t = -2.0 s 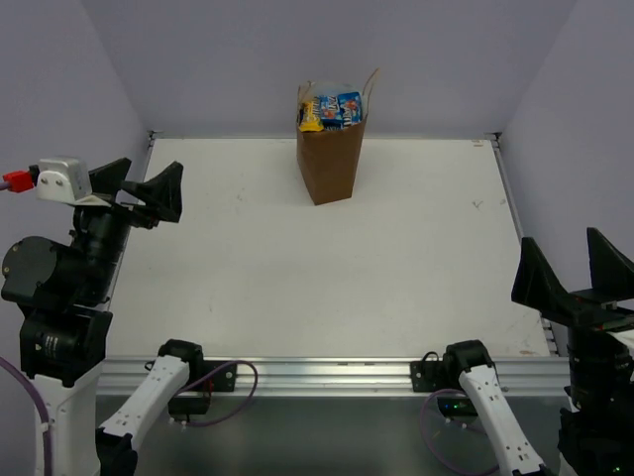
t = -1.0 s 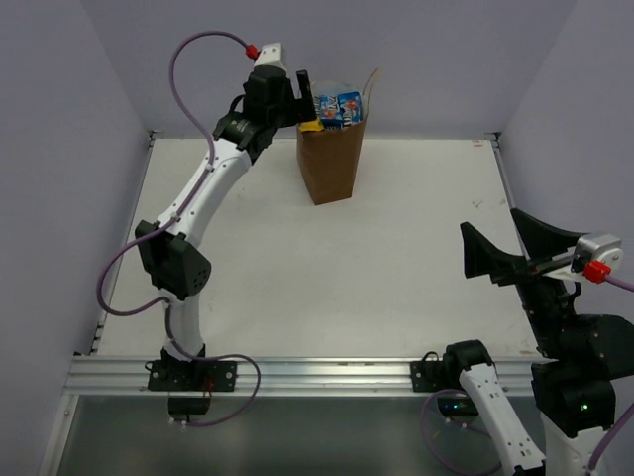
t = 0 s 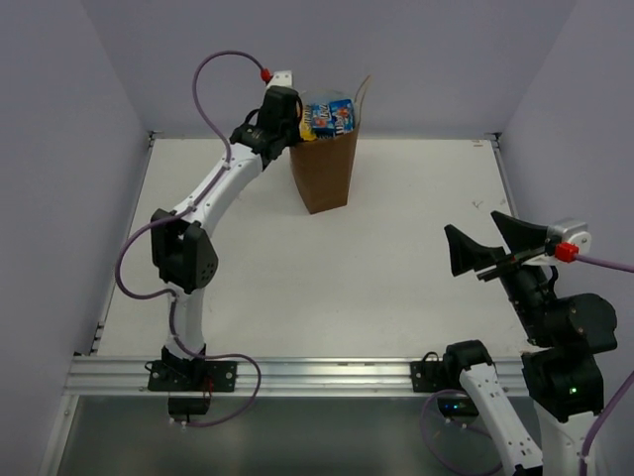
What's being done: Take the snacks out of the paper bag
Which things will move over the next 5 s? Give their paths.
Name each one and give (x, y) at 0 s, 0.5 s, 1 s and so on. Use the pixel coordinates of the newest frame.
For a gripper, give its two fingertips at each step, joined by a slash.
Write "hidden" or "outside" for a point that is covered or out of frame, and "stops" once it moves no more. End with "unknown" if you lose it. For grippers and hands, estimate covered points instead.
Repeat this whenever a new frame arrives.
brown paper bag: (325, 154) (291, 214) (275, 241) (274, 236) (269, 241) stops
blue M&M's packet 1: (321, 118) (298, 184) (288, 214) (282, 224) (285, 251) (285, 252) (284, 252) (295, 241) (358, 200) (384, 228) (385, 227)
yellow M&M's packet: (306, 123) (277, 184) (266, 209) (267, 211) (274, 229) (276, 230) (276, 231) (278, 232) (284, 236) stops
blue M&M's packet 2: (342, 117) (318, 192) (303, 232) (302, 243) (290, 268) stops
dark blue Kettle chips bag: (325, 131) (291, 200) (276, 230) (274, 233) (272, 246) stops
robot's left gripper: (291, 133)/(291, 133) (257, 192)/(257, 192) (243, 208)/(243, 208) (252, 187)/(252, 187) (252, 193)/(252, 193) stops
robot's right gripper: (448, 222)/(491, 208) (423, 215)/(461, 198) (321, 218)/(351, 190) (275, 210)/(303, 187) (270, 243)/(293, 224) (266, 262)/(286, 232) (273, 273)/(281, 242) (278, 253)/(279, 249) (355, 191)/(358, 188) (362, 220)/(381, 215) (311, 232)/(331, 199)

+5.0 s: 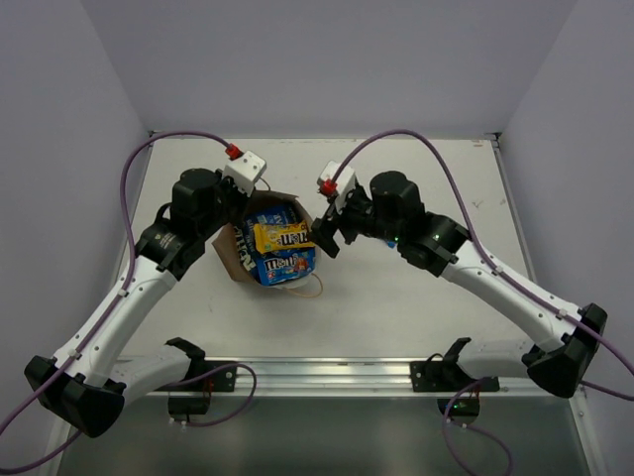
yellow M&M's packet: (284, 236) (284, 236) (285, 235) (293, 229) (296, 227) (352, 197) (434, 234) stops
blue M&M's packet 2: (287, 267) (287, 267) (287, 267) (291, 266) (288, 267) (288, 267) (288, 267) (288, 267) (288, 267) (288, 266) (301, 255)
robot's right gripper: (307, 235)/(326, 202) (275, 259)/(285, 222) (276, 242)/(278, 235) (284, 234)/(286, 226) (281, 242)/(283, 235) (352, 189)/(358, 185) (419, 224)/(438, 231) (348, 205)/(376, 190) (287, 275)/(293, 243) (279, 274)/(282, 255) (285, 259)/(286, 253)

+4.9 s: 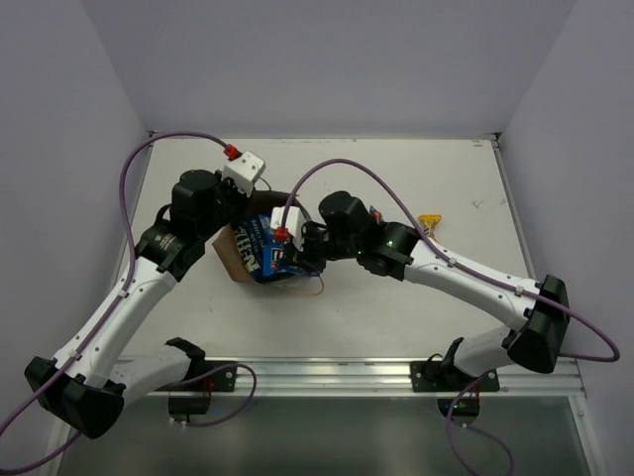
blue M&M's packet 2: (292, 260) (357, 219) (367, 264) (369, 273) stops
dark blue Kettle chips bag: (273, 243) (273, 244) (273, 245) (272, 245) (272, 245) (273, 247) (278, 243) (310, 210) (379, 165) (389, 192) (390, 191)
robot's right gripper: (284, 261)/(284, 256) (353, 216)/(357, 213) (361, 263)/(370, 260) (310, 227)/(335, 198) (270, 266)/(280, 230) (257, 250)/(259, 243) (272, 241)/(272, 241) (314, 215)/(314, 214) (388, 167)/(389, 167) (373, 188)/(398, 177) (289, 229)/(312, 195)

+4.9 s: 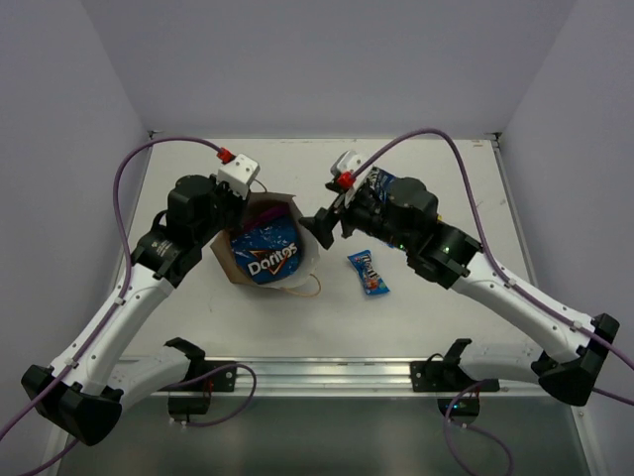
brown paper bag: (266, 241) (266, 241) (265, 241) (265, 240) (264, 240) (263, 241) (263, 248) (263, 243) (262, 249) (259, 259) (258, 263)
blue Doritos bag: (266, 251) (266, 252) (269, 254) (273, 241) (327, 200) (350, 193) (340, 200) stops
magenta snack pouch 1: hidden hidden (266, 249) (266, 249) (267, 250) (267, 251) (267, 259) (267, 258) (265, 259) (263, 264) (262, 266)
magenta snack pouch 2: (263, 225) (263, 225) (263, 225) (263, 225) (263, 225) (263, 226) (265, 234) (267, 233) (265, 235) (262, 243) (262, 246)
orange snack packet: hidden hidden hidden hidden (230, 248) (231, 249) (232, 259) (232, 256) (232, 258) (227, 266) (225, 269)
robot's left gripper: (247, 196)/(247, 196) (249, 198)/(249, 198) (250, 200)/(250, 200) (249, 200)/(249, 200) (248, 200)/(248, 200) (246, 199)/(246, 199) (250, 200)/(250, 200) (257, 188)/(257, 188) (254, 189)/(254, 189) (249, 208)/(249, 208) (251, 212)/(251, 212)
robot's right gripper: (299, 219)/(324, 186) (255, 272)/(279, 244) (264, 259)/(266, 257) (277, 236)/(278, 236) (325, 200)/(325, 199) (375, 177)/(376, 177) (324, 194)/(349, 186) (305, 218)/(323, 187) (280, 261)/(285, 237) (268, 281)/(270, 257) (265, 281)/(268, 253)

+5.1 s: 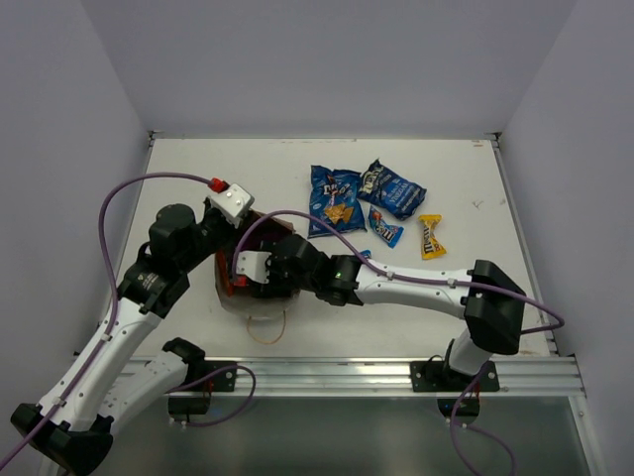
brown paper bag: (258, 264) (258, 264) (258, 264) (258, 259) (258, 255) (256, 247) (255, 249) (257, 250) (259, 251) (263, 255) (265, 255)
magenta snack pouch 1: (262, 267) (262, 267) (262, 266) (268, 261) (271, 238) (392, 175) (465, 213) stops
orange snack packet: (225, 270) (225, 270) (226, 271) (231, 271) (230, 267) (223, 264) (227, 266) (228, 266) (230, 265) (235, 266) (237, 266)
robot's left gripper: (252, 212)/(252, 212) (253, 214)/(253, 214) (254, 214)/(254, 214) (253, 215)/(253, 215) (244, 211)/(244, 211) (233, 197)/(233, 197) (231, 196)/(231, 196) (236, 198)/(236, 198) (242, 200)/(242, 200) (251, 206)/(251, 206) (254, 209)/(254, 209)
robot's right gripper: (266, 280)/(269, 253) (264, 268)/(266, 248) (262, 267)/(262, 267) (269, 261)/(269, 261) (284, 231)/(284, 231) (411, 170)/(412, 170) (472, 197)/(473, 198) (419, 179)/(453, 177) (292, 236)/(303, 198) (267, 281)/(262, 247) (272, 281)/(267, 250)

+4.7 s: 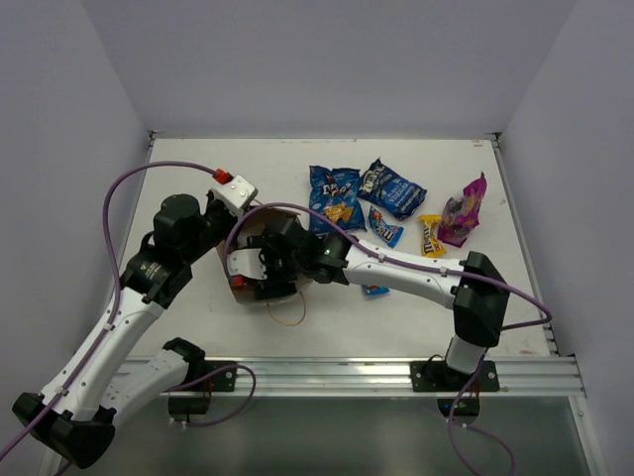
brown paper bag: (265, 255) (266, 256) (266, 253) (268, 246) (267, 239) (266, 236) (266, 235) (265, 236) (265, 239) stops
magenta snack pouch 2: (267, 258) (267, 258) (276, 256) (314, 217) (373, 197) (416, 235) (421, 260) stops
robot's left gripper: (253, 208)/(253, 208) (255, 210)/(255, 210) (255, 211)/(255, 211) (251, 209)/(251, 209) (238, 202)/(238, 202) (235, 200)/(235, 200) (236, 200)/(236, 200) (238, 200)/(238, 200) (245, 200)/(245, 200) (250, 202)/(250, 202) (242, 202)/(242, 202)
robot's right gripper: (270, 284)/(265, 252) (271, 273)/(269, 256) (279, 258)/(279, 257) (296, 226)/(296, 226) (401, 180)/(402, 179) (419, 245)/(421, 245) (378, 203)/(412, 194) (265, 232)/(285, 211) (252, 270)/(269, 250) (244, 279)/(265, 257) (233, 273)/(249, 259)

